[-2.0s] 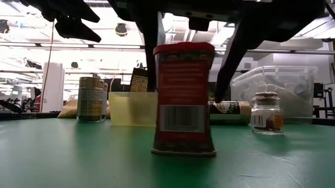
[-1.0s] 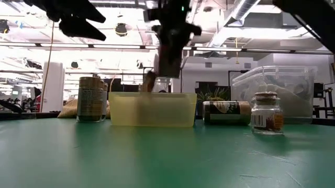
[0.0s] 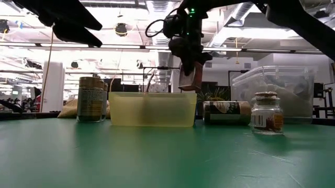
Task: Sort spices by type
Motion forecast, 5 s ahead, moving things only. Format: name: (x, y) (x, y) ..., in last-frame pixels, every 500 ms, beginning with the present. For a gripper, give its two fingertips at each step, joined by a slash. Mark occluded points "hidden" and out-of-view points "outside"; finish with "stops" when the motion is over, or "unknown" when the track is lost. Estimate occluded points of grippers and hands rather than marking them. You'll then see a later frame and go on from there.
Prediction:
red spice tin: (191, 75) (194, 83) (198, 84) (201, 85) (197, 84) (193, 84) (190, 85) (187, 86) (185, 88) (186, 92) (185, 92)
robot's left gripper: (102, 44)/(102, 29) (96, 29)/(90, 7) (94, 31)/(88, 10) (94, 32)/(88, 10) (95, 31)/(88, 10) (95, 30)/(88, 8) (96, 26)/(87, 6) stops
robot's right gripper: (187, 76)/(195, 79) (192, 84)/(202, 86) (193, 82)/(202, 84) (197, 87)/(207, 88) (194, 85)/(203, 87) (187, 85)/(196, 88) (186, 87)/(198, 89) (181, 87)/(194, 90) (178, 88)/(191, 91) (176, 92)/(195, 97) (172, 78)/(193, 87)

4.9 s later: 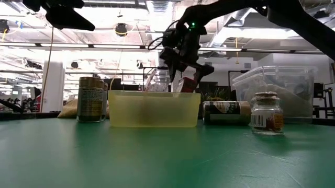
red spice tin: (185, 92) (185, 92) (184, 93) (178, 93) (174, 91) stops
small corked glass spice jar: (267, 114) (267, 114) (267, 114) (267, 114) (268, 114) (272, 114) (276, 114) (277, 113) (276, 113) (279, 114) (279, 114)
robot's left gripper: (94, 27)/(85, 6) (94, 28)/(84, 8) (93, 30)/(83, 12) (93, 31)/(84, 13) (96, 32)/(89, 17) (96, 31)/(89, 17) (94, 26)/(85, 9) (92, 27)/(83, 11) (92, 28)/(81, 10) stops
robot's right gripper: (171, 82)/(193, 90) (169, 73)/(189, 81) (167, 76)/(186, 85) (161, 75)/(180, 86) (160, 57)/(176, 69) (183, 49)/(187, 57) (236, 66)/(224, 76) (271, 97)/(253, 98) (261, 89)/(244, 92) (274, 96)/(254, 97) (298, 110)/(272, 107)

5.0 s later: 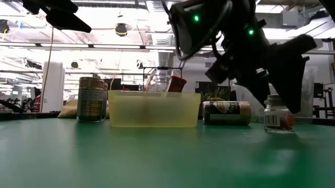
small corked glass spice jar: (279, 114) (278, 114) (255, 96) (231, 78) (197, 59) (176, 63) (179, 82) (177, 100) (175, 101) hidden hidden
robot's left gripper: (91, 29)/(79, 11) (91, 28)/(79, 10) (92, 25)/(81, 6) (92, 25)/(81, 6) (94, 24)/(86, 7) (95, 22)/(93, 8) (94, 26)/(93, 8) (94, 25)/(95, 8) (95, 26)/(97, 12) stops
robot's right gripper: (298, 110)/(272, 107) (293, 116)/(269, 111) (281, 115)/(269, 113) (273, 95)/(262, 96) (197, 50)/(195, 54) (176, 67)/(171, 63) (182, 87)/(173, 85) (184, 98)/(175, 96) (181, 100)/(172, 99) (175, 100)/(165, 98) (177, 103)/(165, 99)

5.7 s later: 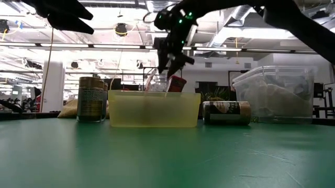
robot's left gripper: (94, 31)/(94, 18) (97, 40)/(99, 30) (95, 42)/(99, 39) (105, 47)/(111, 44) (116, 47)/(124, 43) (130, 71)/(138, 66) (147, 82)/(153, 80) (155, 83)/(157, 84) (155, 89)/(152, 92) (154, 101)/(153, 102) (149, 103)/(149, 104)
robot's right gripper: (167, 78)/(158, 73) (164, 52)/(158, 52) (160, 69)/(158, 69) (149, 75)/(151, 77) (153, 69)/(157, 72) (164, 58)/(168, 62) (176, 42)/(179, 46) (182, 45)/(184, 49) (180, 47)/(183, 52) (177, 43)/(179, 48) (179, 47)/(181, 52)

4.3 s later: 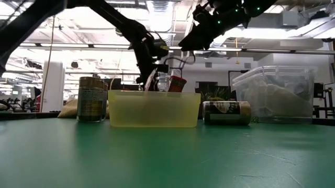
robot's left gripper: (156, 97)/(154, 99) (153, 103)/(154, 104) (150, 103)/(147, 105) (151, 107)/(145, 108) (152, 108)/(145, 110) (157, 109)/(149, 110) (157, 113)/(150, 115) (158, 113)/(152, 115) (157, 108)/(155, 108) (157, 105)/(154, 106) (157, 103)/(155, 105)
robot's right gripper: (178, 44)/(180, 49) (179, 47)/(181, 52) (179, 47)/(181, 51) (179, 47)/(180, 51) (179, 46)/(180, 51) (178, 46)/(179, 50) (179, 46)/(180, 51) (181, 50)/(182, 54) (186, 47)/(187, 52) (198, 42)/(200, 46) (198, 39)/(199, 44)

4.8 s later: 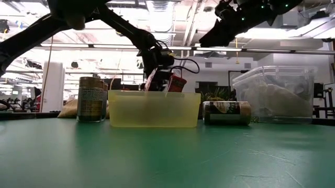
small corked glass spice jar: hidden hidden hidden hidden hidden (181, 68) (178, 67) (175, 65) (172, 64) (171, 63) (172, 61)
robot's left gripper: (160, 103)/(157, 105) (156, 104)/(154, 106) (157, 108)/(156, 110) (154, 114)/(152, 115) (155, 107)/(154, 108) (181, 75)/(180, 74) (188, 81)/(186, 79) (183, 69)/(180, 66) (177, 63)/(174, 59) (179, 62)/(175, 58) (180, 61)/(176, 57)
robot's right gripper: (198, 41)/(199, 45) (197, 38)/(198, 42) (196, 36)/(197, 40) (196, 34)/(196, 39) (196, 34)/(196, 39) (197, 32)/(197, 34) (195, 51)/(196, 51) (188, 68)/(186, 63) (182, 61)/(178, 52) (180, 60)/(175, 51) (177, 57)/(171, 48)

